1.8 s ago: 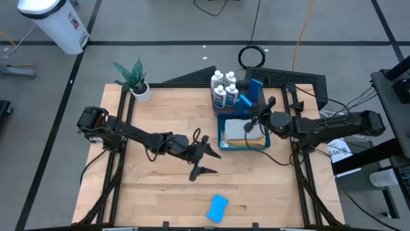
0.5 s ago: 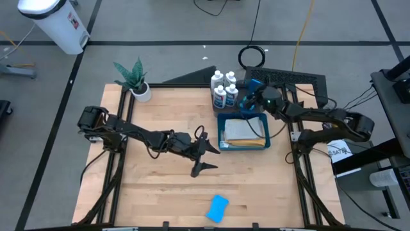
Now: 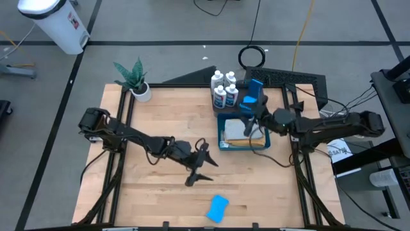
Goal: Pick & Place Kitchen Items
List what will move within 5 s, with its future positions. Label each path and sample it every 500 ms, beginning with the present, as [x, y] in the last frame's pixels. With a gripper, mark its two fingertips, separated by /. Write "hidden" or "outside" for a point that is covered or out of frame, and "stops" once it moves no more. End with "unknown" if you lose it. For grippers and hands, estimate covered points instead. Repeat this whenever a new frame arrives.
blue sponge: [218, 209] [218, 209] [218, 209] [218, 209] [218, 209] [218, 209] [219, 203] [220, 187] [219, 169] stops
robot's left gripper: [218, 166]/[213, 180] [215, 195]/[212, 198] [214, 204]/[214, 204] [214, 201]/[214, 201] [213, 184]/[213, 184] [213, 201]/[213, 202] [216, 200]/[215, 200] [218, 168]/[218, 168] [206, 172]/[206, 172] [199, 156]/[199, 157] [198, 156]/[198, 157]
robot's right gripper: [235, 110]/[240, 102] [233, 121]/[236, 114] [233, 119]/[236, 112] [233, 123]/[236, 116] [233, 128]/[235, 122] [233, 128]/[235, 122] [233, 128]/[235, 122] [233, 128]/[235, 123] [227, 162]/[226, 151] [222, 175]/[219, 164] [214, 181]/[212, 171]

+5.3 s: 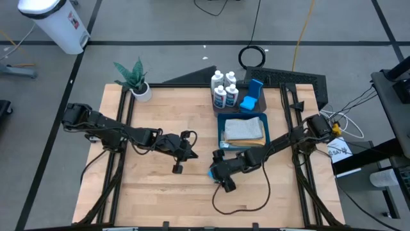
blue sponge: [218, 169] [217, 168] [215, 165] [215, 162] [214, 165] [213, 171] [215, 171] [215, 176] [215, 186] [225, 171] [243, 143]
robot's right gripper: [214, 183]/[210, 169] [218, 177]/[213, 163] [218, 172]/[214, 161] [216, 168]/[215, 165] [215, 172]/[215, 172] [213, 179]/[213, 179] [218, 178]/[218, 178] [217, 181]/[217, 181] [218, 192]/[218, 192] [229, 179]/[229, 179] [251, 146]/[251, 146]

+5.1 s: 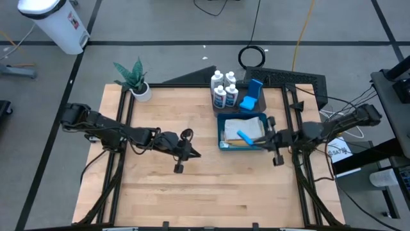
blue sponge: [245, 139] [247, 137] [249, 135] [250, 133] [250, 128] [245, 122] [243, 117] [246, 108] [252, 95] [252, 95] [248, 98]
robot's left gripper: [201, 155]/[201, 157] [187, 144]/[186, 145] [171, 137]/[171, 138] [161, 130]/[161, 131] [160, 123]/[160, 124] [159, 120]/[159, 121] stops
robot's right gripper: [253, 143]/[253, 143] [257, 138]/[257, 138] [257, 138]/[257, 138] [256, 135]/[256, 135] [256, 130]/[256, 130] [249, 125]/[249, 125] [244, 118]/[244, 118] [244, 110]/[244, 110] [252, 91]/[252, 91] [251, 90]/[251, 90] [247, 91]/[253, 87]

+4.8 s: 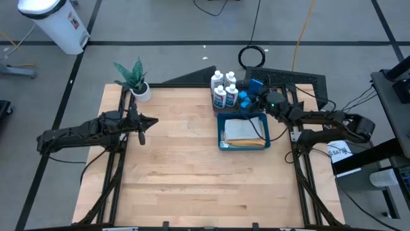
robot's left gripper: [159, 120]/[159, 120] [159, 120]/[159, 120] [159, 120]/[159, 121] [160, 123]/[160, 124] [154, 125]/[154, 126] [158, 127]/[158, 128] stops
robot's right gripper: [248, 92]/[251, 90] [250, 93]/[259, 86] [258, 102]/[264, 93] [255, 113]/[258, 104] [266, 122]/[266, 108] [267, 132]/[264, 118] [257, 131]/[257, 118] [253, 131]/[256, 119] [253, 131]/[256, 119] [254, 131]/[256, 119] [258, 138]/[258, 124]

